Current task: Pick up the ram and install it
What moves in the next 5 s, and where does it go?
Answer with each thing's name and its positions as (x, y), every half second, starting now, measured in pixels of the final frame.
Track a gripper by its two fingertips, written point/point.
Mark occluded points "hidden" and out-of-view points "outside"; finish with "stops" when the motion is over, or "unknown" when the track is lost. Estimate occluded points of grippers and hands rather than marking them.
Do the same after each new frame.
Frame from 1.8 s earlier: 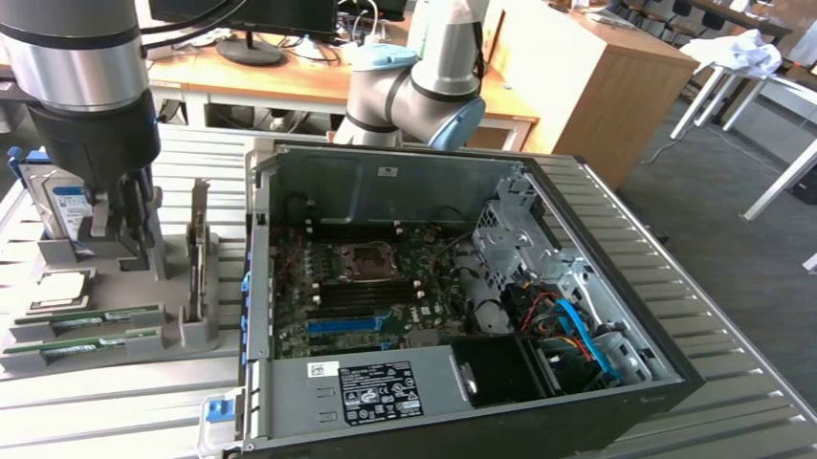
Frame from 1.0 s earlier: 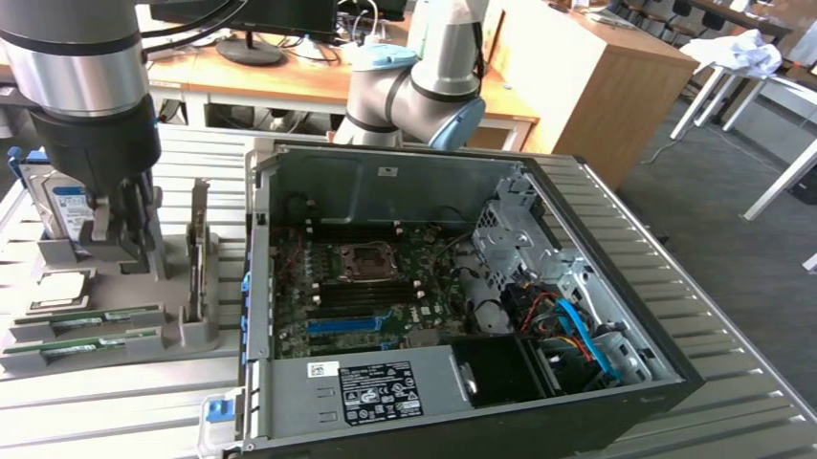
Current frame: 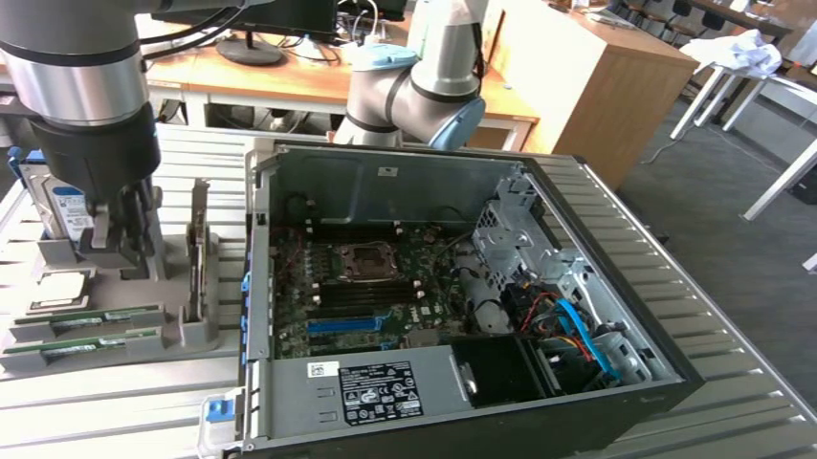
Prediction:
black robot gripper: (112, 272)/(124, 259) (109, 275)/(121, 261) (106, 277)/(118, 263) (104, 279)/(116, 265) (102, 281)/(113, 267) (100, 283)/(111, 269) (98, 285)/(109, 270) (96, 287)/(108, 272) (94, 288)/(106, 273) stops

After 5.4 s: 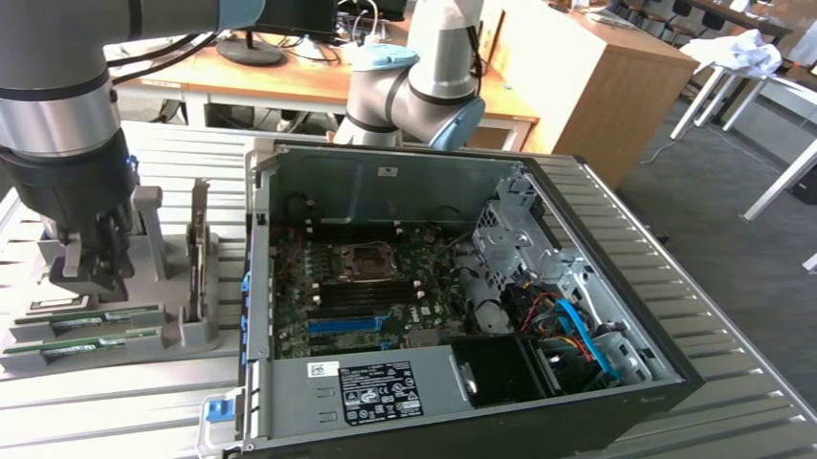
black robot gripper: (89, 295)/(101, 279) (86, 297)/(97, 282) (82, 300)/(94, 285) (79, 303)/(91, 288) (76, 307)/(87, 291) (73, 310)/(84, 293) (70, 313)/(82, 296) (68, 316)/(80, 300) (65, 320)/(78, 303) (63, 324)/(76, 307) (61, 327)/(74, 309)

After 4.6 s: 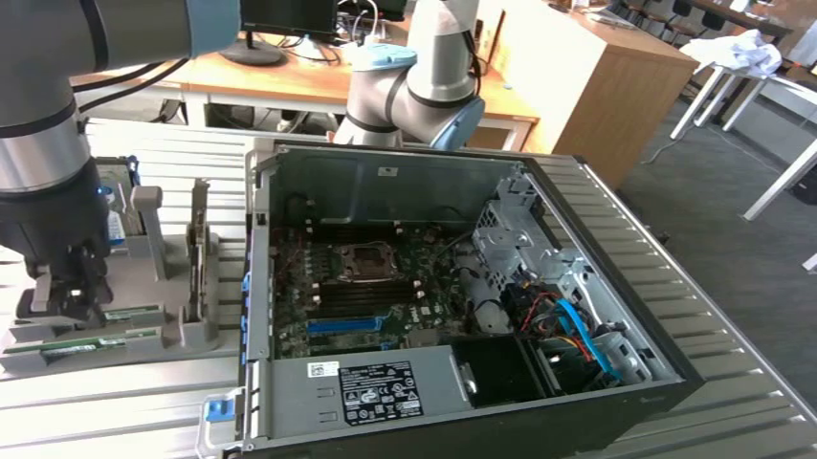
black robot gripper: (63, 325)/(75, 307) (61, 328)/(74, 309) (60, 330)/(72, 312) (58, 333)/(71, 314) (58, 335)/(71, 316) (59, 337)/(71, 317) (60, 338)/(71, 318) stops

